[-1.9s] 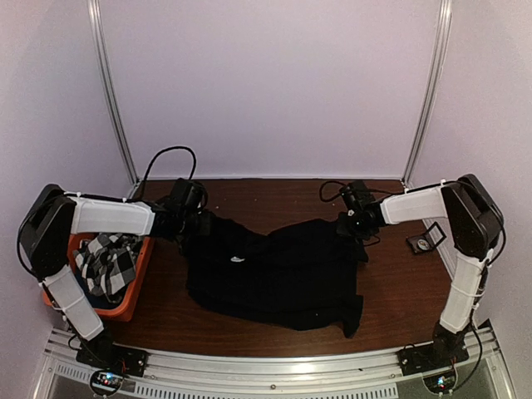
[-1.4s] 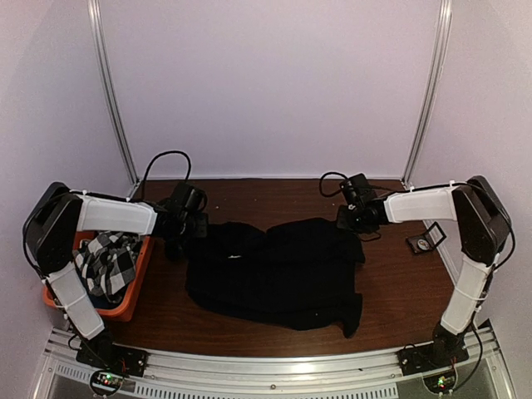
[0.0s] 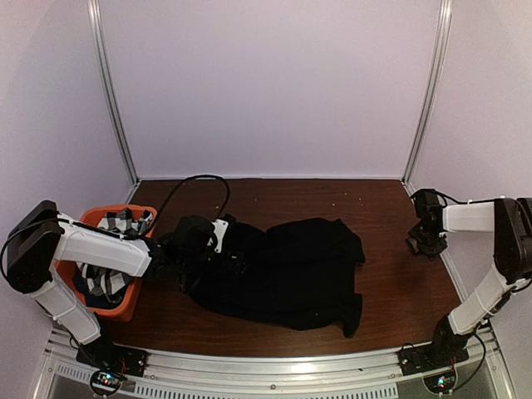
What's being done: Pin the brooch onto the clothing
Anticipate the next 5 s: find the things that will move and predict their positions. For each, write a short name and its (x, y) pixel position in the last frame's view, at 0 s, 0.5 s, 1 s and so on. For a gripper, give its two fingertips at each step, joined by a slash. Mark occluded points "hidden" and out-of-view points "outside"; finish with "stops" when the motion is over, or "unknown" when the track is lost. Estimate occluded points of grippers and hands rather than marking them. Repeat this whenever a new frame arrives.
round brooch: hidden (422, 244) (422, 244) (422, 244) (422, 244) hidden hidden (418, 245) (411, 243) (369, 242) (309, 246)
left gripper: (246, 261)/(239, 274) (249, 264)/(241, 277) (250, 265)/(242, 278) (252, 267)/(244, 280) (254, 270)/(245, 283) (254, 270)/(245, 283) (254, 271)/(246, 283) (254, 271)/(246, 283) (256, 271)/(247, 284) (260, 277)/(257, 291) (266, 285)/(270, 298)
right gripper: (411, 241)/(423, 251) (414, 240)/(425, 250) (415, 239)/(425, 248) (417, 239)/(427, 247) (420, 238)/(429, 247) (418, 242)/(425, 249) (416, 244)/(421, 249) (416, 243)/(420, 247) (410, 240)/(413, 243) (367, 239)/(370, 242) (307, 242)/(310, 245)

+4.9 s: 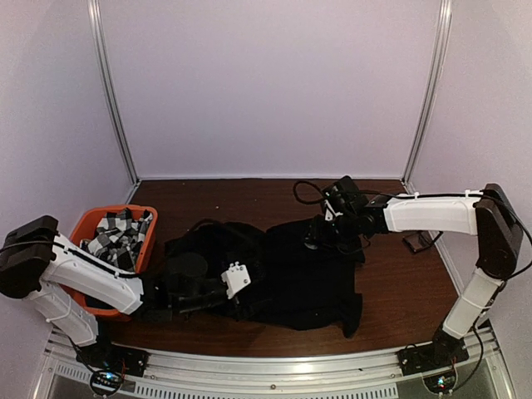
round brooch: (311, 245) (298, 252) (284, 265) (281, 273) (281, 273) (280, 273) hidden hidden (271, 270) hidden (282, 253)
left gripper: (264, 287)/(269, 302) (275, 278)/(272, 284) (283, 284)/(278, 293) (285, 280)/(280, 298) (282, 280)/(281, 293) (280, 275)/(283, 284) (277, 273)/(283, 281) (276, 272)/(280, 275) (270, 271)/(274, 273) (268, 257)/(269, 260) (284, 249)/(284, 252)
right gripper: (309, 241)/(313, 244) (296, 248)/(299, 250) (282, 261)/(285, 263) (279, 269)/(282, 271) (280, 269)/(283, 272) (279, 269)/(283, 272) (277, 268)/(280, 271) (275, 268)/(279, 272) (277, 259)/(285, 271) (318, 215)/(325, 233) (327, 219)/(334, 241)

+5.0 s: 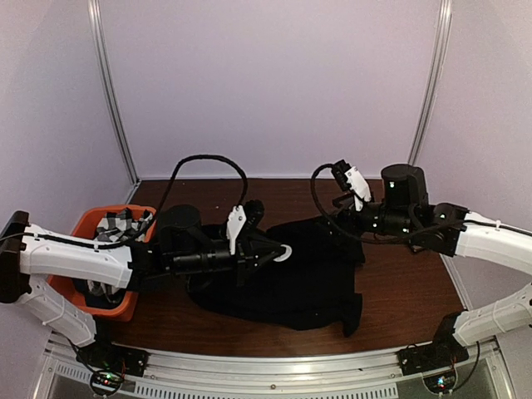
round brooch: (282, 253) (282, 272) (267, 266) (263, 263) (260, 262) (258, 262) (257, 264) (256, 265) (252, 265) (264, 276) (273, 294)
left gripper: (284, 249)/(284, 252) (286, 268)/(286, 272) (269, 261)/(268, 264) (263, 257)/(263, 261) (259, 257)/(259, 260) (257, 257)/(257, 260) (257, 259)/(257, 262) (256, 260)/(256, 263) (245, 240)/(250, 264) (253, 250)/(258, 279) (262, 272)/(264, 297)
right gripper: (327, 219)/(334, 241) (296, 266)/(314, 280) (285, 258)/(297, 274) (272, 237)/(272, 255) (267, 246)/(267, 261) (263, 252)/(261, 265) (261, 256)/(259, 265) (260, 261)/(259, 265) (255, 261)/(253, 264) (266, 271)/(265, 275) (275, 287)/(274, 290)

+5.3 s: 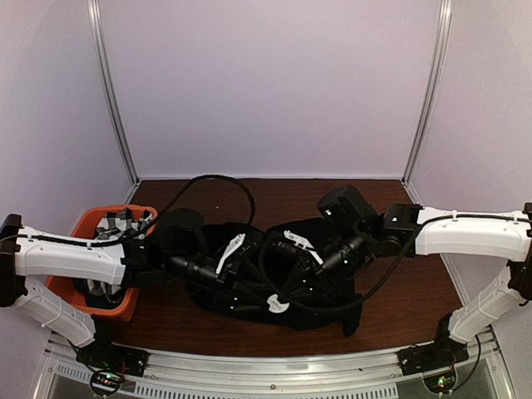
round brooch: (278, 303) (275, 298) (274, 299) (274, 301) (272, 298) (271, 293) (271, 292) (272, 294) (273, 290) (283, 279) (293, 267)
left gripper: (268, 284)/(268, 308) (270, 286)/(269, 307) (269, 289)/(268, 303) (270, 292)/(270, 300) (269, 294)/(271, 300) (267, 293)/(270, 300) (267, 293)/(269, 299) (269, 293)/(270, 298) (267, 289)/(270, 295) (256, 274)/(264, 285) (246, 258)/(258, 274)
right gripper: (280, 296)/(278, 299) (277, 292)/(275, 295) (276, 292)/(274, 295) (277, 293)/(275, 296) (274, 290)/(273, 294) (273, 286)/(271, 289) (273, 286)/(271, 289) (273, 287)/(272, 291) (275, 284)/(273, 287) (284, 273)/(283, 277) (294, 263)/(293, 266)

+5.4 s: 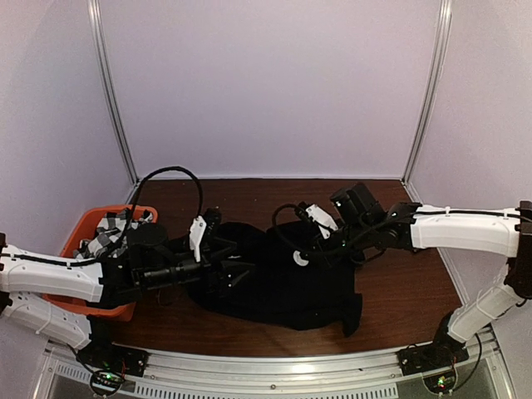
round brooch: (301, 258) (327, 240) (352, 223) (363, 217) (362, 221) (361, 225) (358, 228) (355, 233) (352, 237) (351, 236) (337, 239)
left gripper: (237, 244)/(254, 266) (245, 248)/(252, 267) (253, 251)/(251, 267) (269, 250)/(261, 264) (290, 246)/(278, 257) (307, 243)/(292, 252) (298, 243)/(282, 251) (297, 245)/(282, 251) (295, 245)/(283, 250) (285, 245)/(281, 248) (287, 242)/(284, 244)
right gripper: (303, 254)/(302, 258) (328, 238)/(328, 242) (353, 222)/(354, 225) (364, 217)/(365, 221) (363, 221)/(364, 224) (362, 224)/(363, 227) (359, 228)/(360, 231) (356, 233)/(357, 236) (354, 236)/(355, 239) (353, 235)/(353, 239) (338, 237)/(339, 241)

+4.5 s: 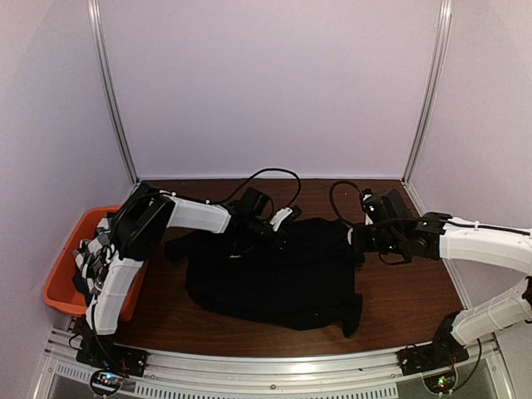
round brooch: (351, 236) (336, 240) (320, 243) (313, 247) (313, 251) (312, 255) (310, 259) (309, 260) stops
left gripper: (284, 245)/(281, 248) (287, 242)/(284, 244) (292, 241)/(290, 244) (297, 248)/(296, 250) (299, 252)/(298, 255) (300, 254)/(298, 257) (300, 257)/(298, 259) stops
right gripper: (352, 235)/(353, 239) (337, 238)/(338, 241) (322, 240)/(323, 243) (314, 242)/(316, 246) (314, 247)/(316, 250) (314, 251)/(315, 254) (311, 254)/(313, 258) (311, 255)/(313, 259) stops

